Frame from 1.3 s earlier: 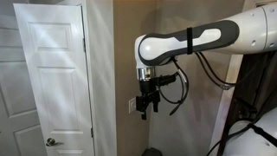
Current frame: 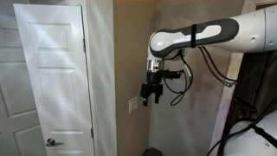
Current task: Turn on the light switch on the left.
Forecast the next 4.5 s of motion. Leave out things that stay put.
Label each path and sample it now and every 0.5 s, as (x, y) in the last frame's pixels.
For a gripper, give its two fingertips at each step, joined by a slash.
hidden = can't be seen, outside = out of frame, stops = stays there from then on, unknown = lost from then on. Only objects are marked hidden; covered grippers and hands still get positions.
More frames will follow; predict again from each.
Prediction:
gripper: (156, 103)/(146, 105) (153, 91)/(143, 91) (152, 88)/(142, 87) (152, 88)/(142, 87) (150, 90)/(141, 90) (144, 97)/(137, 97) (140, 98)/(137, 98) (138, 101)/(138, 101) (136, 106)/(136, 106) (133, 105)/(133, 105)

